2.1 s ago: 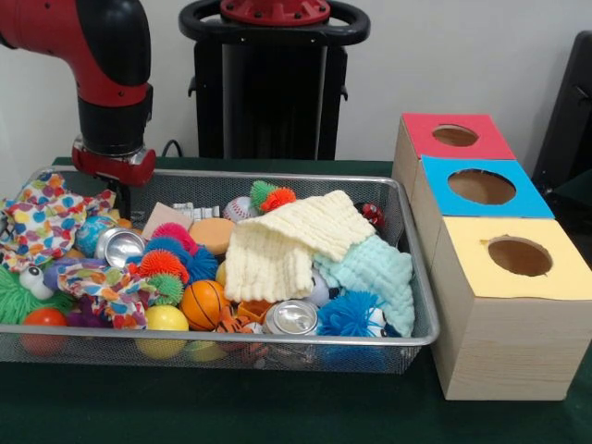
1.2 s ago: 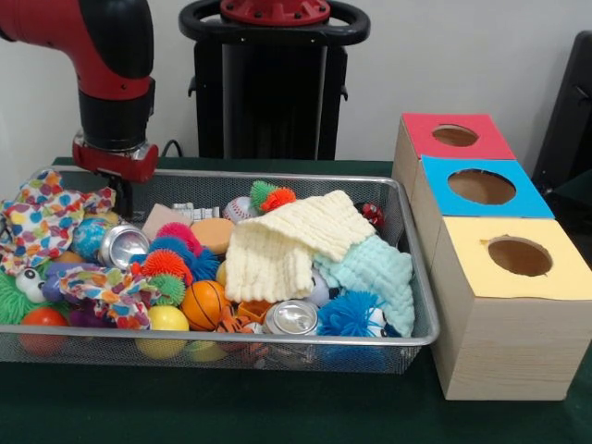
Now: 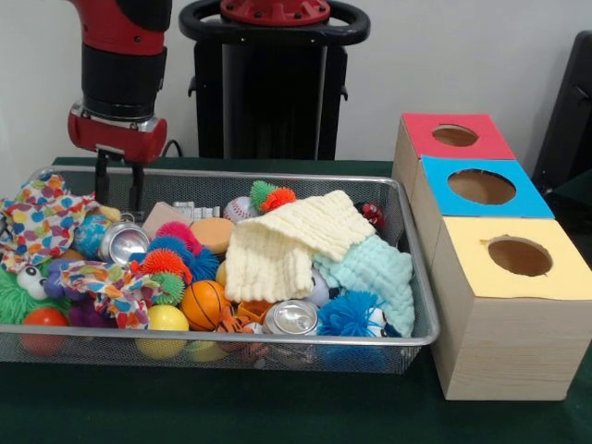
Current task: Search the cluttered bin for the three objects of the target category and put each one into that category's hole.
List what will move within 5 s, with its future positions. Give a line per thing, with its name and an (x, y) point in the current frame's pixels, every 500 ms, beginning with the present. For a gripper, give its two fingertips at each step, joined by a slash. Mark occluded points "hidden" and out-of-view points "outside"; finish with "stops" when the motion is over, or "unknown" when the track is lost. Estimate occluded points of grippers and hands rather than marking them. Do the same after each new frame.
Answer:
gripper: (120, 207)/(107, 204) (129, 218)/(97, 211) (147, 227)/(117, 222) (146, 228)/(116, 224) (123, 212)/(93, 207) (91, 190)/(63, 183) (97, 190)/(70, 184) (120, 197)/(93, 193) (132, 204)/(104, 200) (136, 208)/(109, 204) (136, 208)/(109, 204)

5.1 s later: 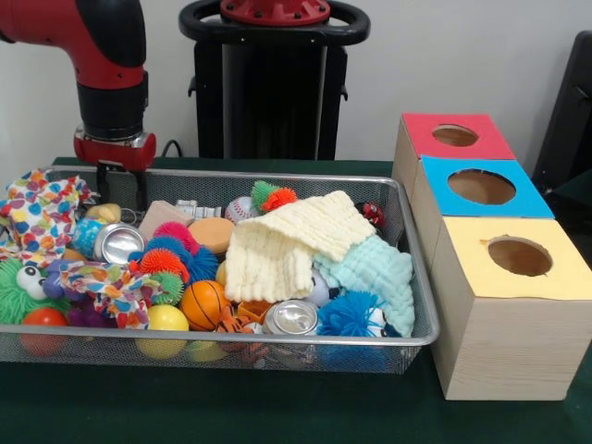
yellow plush duck keychain: (105, 216) (105, 216) (105, 218) (101, 218) (99, 218) (91, 214) (93, 212) (104, 200) (111, 183) (114, 175) (135, 173)
gripper: (136, 208)/(108, 204) (132, 210)/(105, 207) (133, 221)/(106, 218) (125, 233)/(98, 230) (125, 232)/(98, 229) (108, 231)/(106, 230) (109, 229)/(107, 229) (124, 212)/(122, 212) (127, 196)/(125, 195) (125, 190)/(123, 189) (143, 189)/(140, 189)

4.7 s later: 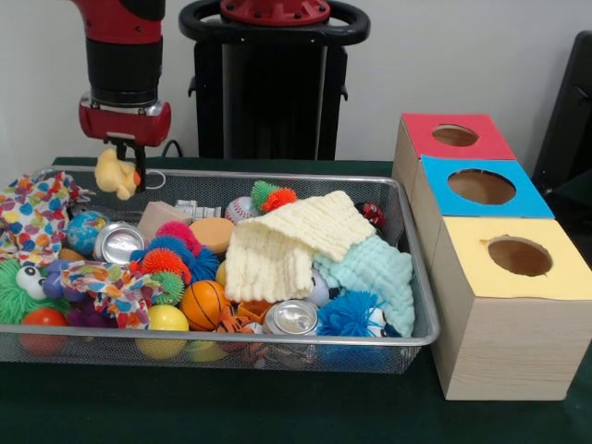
yellow plush duck keychain: (117, 174) (147, 172) (205, 167) (260, 152) (288, 127) (311, 102) (337, 88) (361, 87) (380, 89) (399, 90) (411, 88)
gripper: (131, 189)/(128, 189) (159, 189)/(156, 188) (212, 183)/(210, 183) (265, 167)/(263, 167) (291, 140)/(289, 140) (313, 113)/(311, 113) (337, 99)/(335, 99) (363, 103)/(361, 102) (378, 104)/(376, 103) (400, 106)/(398, 105) (412, 104)/(411, 104)

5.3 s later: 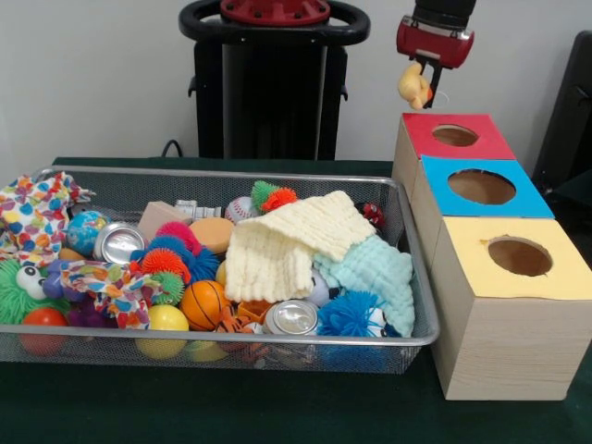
yellow plush duck keychain: (414, 87) (414, 90) (414, 95) (417, 96) (430, 100) (429, 98) (428, 89) (428, 75) (422, 80) (429, 99) (451, 114)
gripper: (414, 103)/(412, 103) (415, 106)/(413, 105) (414, 115)/(412, 114) (416, 117)/(414, 117) (429, 123)/(427, 122) (427, 120)/(426, 119) (426, 108)/(424, 107) (430, 93)/(428, 93) (422, 101)/(420, 101) (432, 123)/(430, 122) (455, 136)/(452, 136)

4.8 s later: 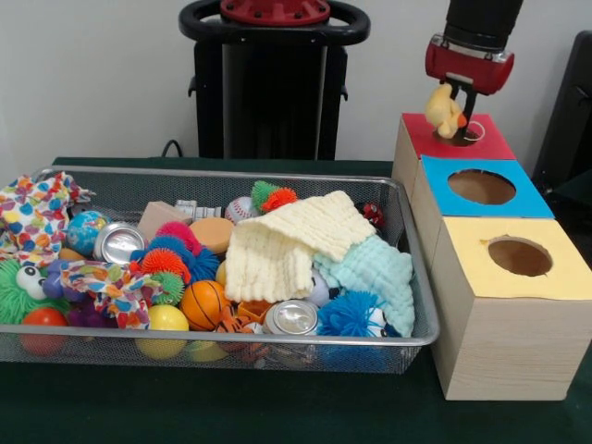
yellow plush duck keychain: (445, 112) (461, 118) (471, 121) (474, 120) (481, 119) (485, 117) (486, 104) (479, 90) (449, 92) (429, 95) (429, 96)
gripper: (445, 132)/(443, 132) (468, 140)/(466, 140) (469, 142)/(467, 141) (471, 142)/(469, 141) (477, 141)/(475, 141) (480, 139)/(478, 138) (482, 126)/(479, 126) (482, 113)/(479, 112) (449, 113)/(447, 113) (421, 119)/(419, 118) (427, 118)/(424, 117)

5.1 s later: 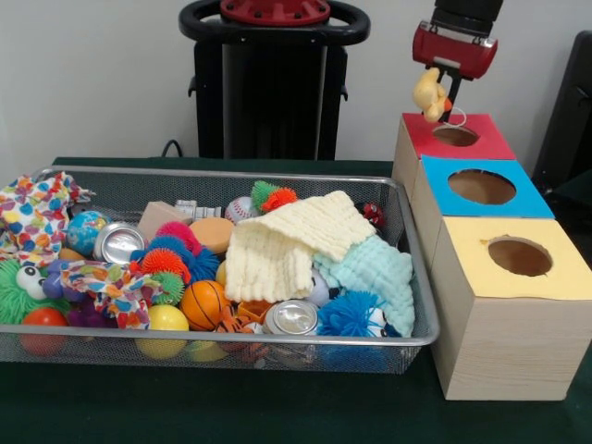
yellow plush duck keychain: (431, 95) (438, 94) (438, 94) (440, 92) (438, 95) (428, 105) (427, 107) (428, 106) (429, 105) (434, 105) (450, 104)
gripper: (429, 117)/(427, 116) (434, 116)/(432, 115) (434, 116)/(432, 115) (437, 114)/(435, 113) (432, 117)/(430, 117) (424, 128)/(422, 127) (424, 127)/(422, 127) (425, 126)/(423, 126) (426, 127)/(424, 126) (428, 127)/(426, 126) (444, 124)/(442, 124)

